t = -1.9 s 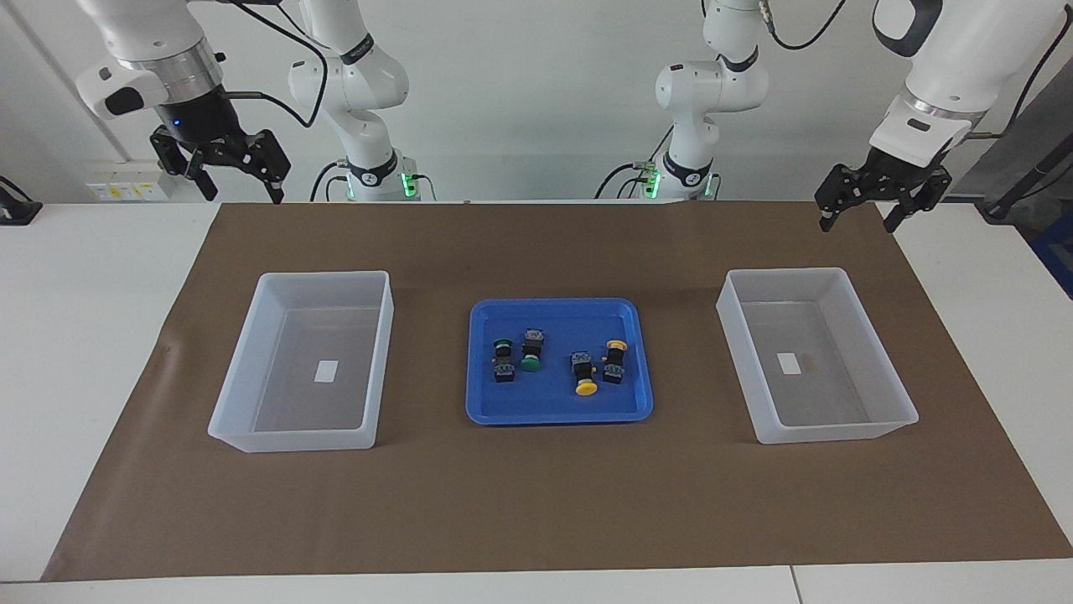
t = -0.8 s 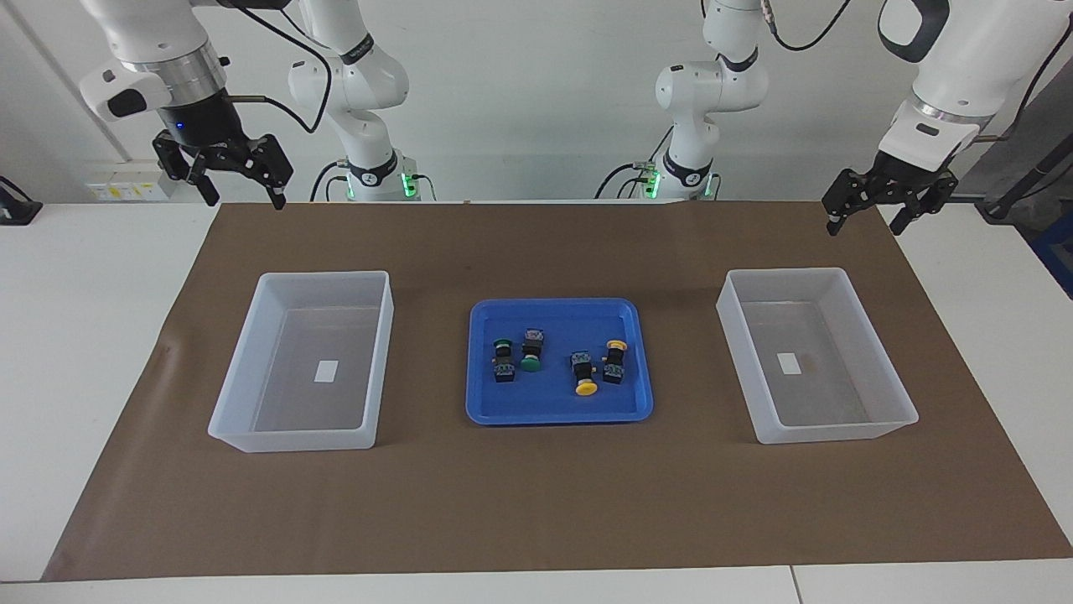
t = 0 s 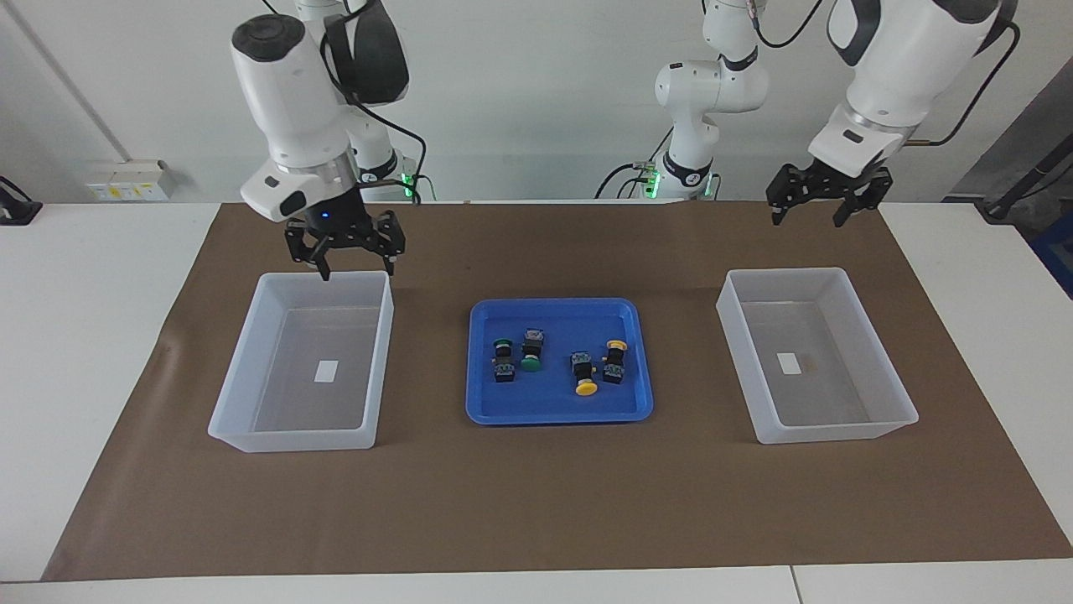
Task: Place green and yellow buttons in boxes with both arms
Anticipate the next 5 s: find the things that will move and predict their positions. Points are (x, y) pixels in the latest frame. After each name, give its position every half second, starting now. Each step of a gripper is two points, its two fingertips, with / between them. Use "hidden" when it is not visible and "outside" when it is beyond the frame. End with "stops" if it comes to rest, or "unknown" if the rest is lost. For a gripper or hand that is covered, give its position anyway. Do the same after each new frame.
green push button: (503, 361) (503, 361) (503, 361) (503, 361) (503, 361) (503, 361) (412, 333) (300, 348) (287, 355) (290, 382) (292, 394)
yellow push button: (614, 361) (614, 361) (614, 361) (614, 361) (614, 361) (614, 361) (614, 361) (617, 364) (619, 366) (701, 355) (772, 350)
robot's left gripper: (708, 228)/(763, 228) (637, 286)/(689, 287) (622, 313)/(670, 317) (597, 340)/(642, 344) (589, 342)/(631, 349) (591, 351)/(630, 360) (595, 355)/(626, 363) (609, 363)/(625, 366) (616, 354)/(632, 357) (700, 338)/(718, 339) (770, 343)/(786, 341)
robot's right gripper: (401, 308)/(455, 304) (462, 344)/(512, 339) (476, 351)/(523, 346) (483, 357)/(522, 352) (488, 361)/(519, 357) (491, 362)/(510, 360) (406, 330)/(429, 328) (284, 343)/(308, 339) (275, 377)/(297, 374) (272, 394)/(310, 388) (293, 360)/(348, 350)

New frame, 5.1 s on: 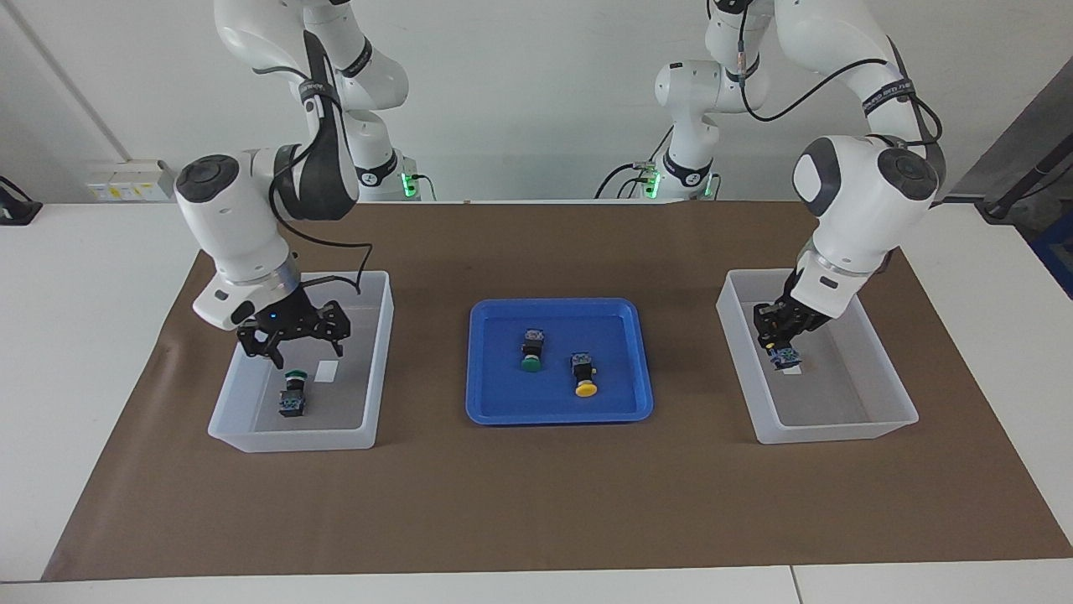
green push button: (531, 349) (531, 349) (531, 349) (531, 349) (531, 349) (530, 349) (509, 347) (476, 339) (334, 313) (327, 332) (331, 340)
yellow push button: (781, 351) (794, 361) (800, 369) (797, 377) (790, 383) stops
robot's left gripper: (775, 343)/(791, 340) (781, 357)/(795, 355) (784, 373)/(799, 371) (786, 374)/(806, 371) (787, 371)/(831, 366) (747, 353)/(795, 349) (646, 354)/(692, 350) (587, 361)/(631, 363) (571, 365)/(612, 368) (566, 372)/(596, 374) (572, 374)/(592, 376)
robot's right gripper: (312, 356)/(367, 346) (440, 330)/(492, 326) (488, 330)/(537, 328) (509, 344)/(555, 341) (514, 355)/(553, 352) (524, 357)/(543, 356) (487, 351)/(504, 351) (389, 324)/(408, 322) (310, 313)/(329, 309) (318, 341)/(336, 337) (317, 341)/(343, 336)

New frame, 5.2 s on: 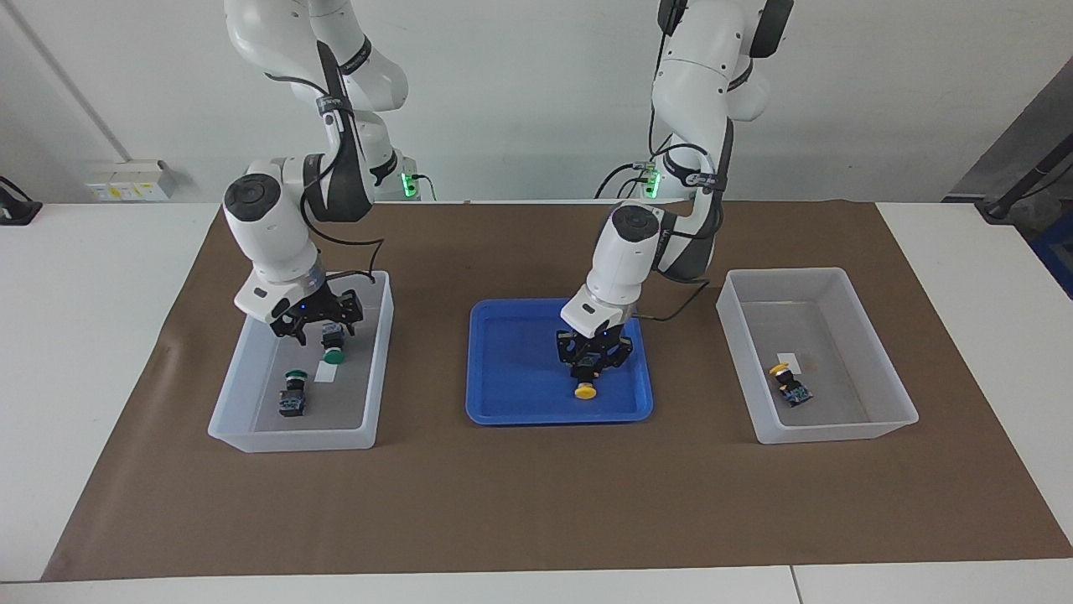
yellow push button: (583, 377) (619, 378) (732, 371) (827, 366) (834, 366) (821, 367) stops
robot's left gripper: (573, 374)/(593, 376) (604, 375)/(626, 375) (716, 363)/(736, 359) (829, 357)/(849, 354) (812, 363)/(830, 359) (803, 363)/(839, 357) (817, 322)/(860, 318) (821, 251)/(874, 248) (808, 213)/(865, 213) (808, 216)/(866, 216) (810, 222)/(865, 222)
robot's right gripper: (305, 341)/(349, 333) (278, 315)/(334, 311) (239, 259)/(302, 260) (213, 225)/(276, 229) (207, 215)/(271, 219) stops

